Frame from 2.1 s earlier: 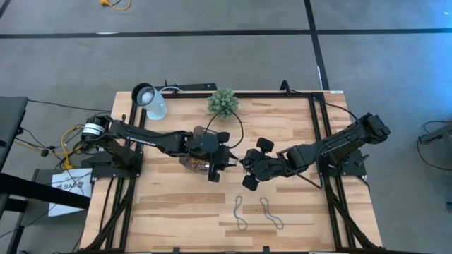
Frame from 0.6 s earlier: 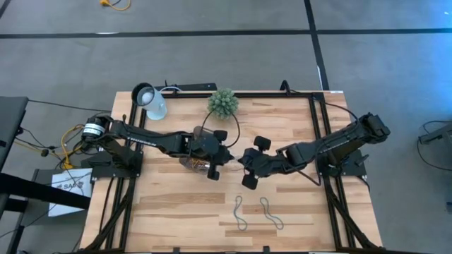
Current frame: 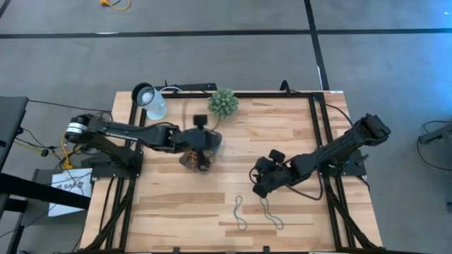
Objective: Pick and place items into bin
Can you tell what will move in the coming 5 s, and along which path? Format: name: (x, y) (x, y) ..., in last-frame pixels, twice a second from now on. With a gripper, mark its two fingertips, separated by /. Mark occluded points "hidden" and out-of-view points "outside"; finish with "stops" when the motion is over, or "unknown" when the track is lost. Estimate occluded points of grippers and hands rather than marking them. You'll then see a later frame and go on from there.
green rubber band: (240, 214) (240, 214) (240, 214) (240, 214) (240, 214) (240, 214) (240, 214) (240, 214) (240, 214) (227, 195) (206, 164)
robot's left gripper: (219, 138)/(219, 138) (203, 137)/(203, 137) (205, 140)/(205, 142) (216, 147)/(217, 152) (228, 185)/(227, 189) (236, 196)/(234, 200) (241, 197)/(239, 201) (241, 195)/(240, 199) (241, 195)/(240, 199) (234, 194)/(234, 194) (212, 144)/(212, 144)

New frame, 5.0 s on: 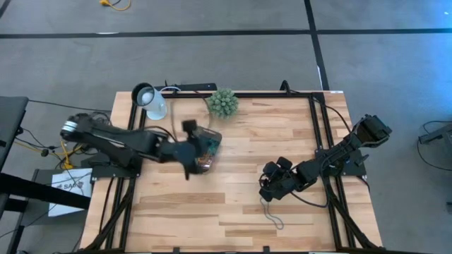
green rubber band: (206, 164) (205, 147) (206, 145) hidden hidden hidden hidden hidden hidden hidden hidden
green rubber band: (271, 214) (271, 214) (271, 214) (271, 214) (271, 214) (271, 214) (271, 214) (271, 214) (265, 206) (248, 187) (236, 174)
robot's left gripper: (212, 144)/(212, 144) (207, 136)/(207, 136) (202, 139)/(202, 139) (204, 137)/(205, 141) (223, 139)/(223, 144) (220, 148)/(220, 153) (219, 149)/(219, 154) (218, 150)/(218, 155) (218, 150)/(218, 155) (229, 162)/(229, 167) (235, 162)/(235, 167)
robot's right gripper: (260, 180)/(263, 175) (259, 180)/(262, 175) (259, 180)/(262, 174) (259, 179)/(262, 174) (261, 184)/(263, 179) (265, 200)/(267, 194) (262, 200)/(265, 194) (268, 202)/(269, 198) (261, 195)/(261, 195) (247, 174)/(247, 174) (238, 162)/(238, 162)

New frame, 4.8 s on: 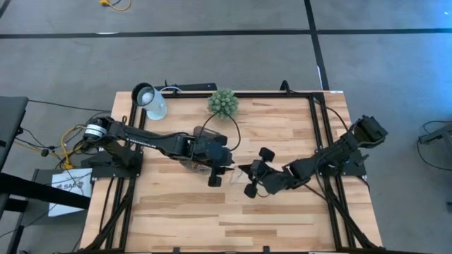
green rubber band: (237, 175) (235, 173) (234, 171) (235, 170) (240, 169) (241, 169) (240, 168) (239, 167) (235, 171) (225, 168) (210, 157)
robot's left gripper: (234, 163)/(234, 168) (236, 158)/(236, 163) (237, 155)/(236, 159) (237, 164)/(236, 168) (227, 171)/(226, 175) (236, 163)/(236, 167) (236, 160)/(236, 164) (237, 160)/(236, 164) (237, 159)/(236, 163) (233, 158)/(233, 158) (206, 133)/(206, 133)
robot's right gripper: (239, 167)/(239, 167) (236, 158)/(236, 158) (236, 159)/(236, 159) (235, 163)/(235, 163) (242, 160)/(242, 160) (240, 160)/(240, 160) (238, 162)/(238, 162) (239, 159)/(239, 159) (236, 160)/(236, 160) (238, 164)/(239, 162) (247, 169)/(249, 165)

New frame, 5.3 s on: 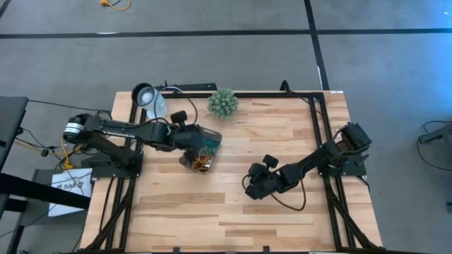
robot's left gripper: (195, 131)/(195, 131) (211, 136)/(211, 136) (206, 139)/(206, 140) (193, 128)/(194, 133) (142, 111)/(144, 115) (158, 132)/(158, 137) (172, 140)/(172, 145) (175, 143)/(176, 147) (176, 143)/(176, 147) (179, 148)/(178, 152) (178, 148)/(178, 152)
robot's right gripper: (248, 175)/(250, 171) (247, 169)/(249, 165) (249, 165)/(251, 161) (268, 156)/(270, 151) (301, 146)/(302, 141) (306, 154)/(305, 149) (307, 165)/(304, 160) (300, 171)/(298, 166) (293, 166)/(292, 161) (293, 174)/(291, 169) (286, 163)/(285, 158)

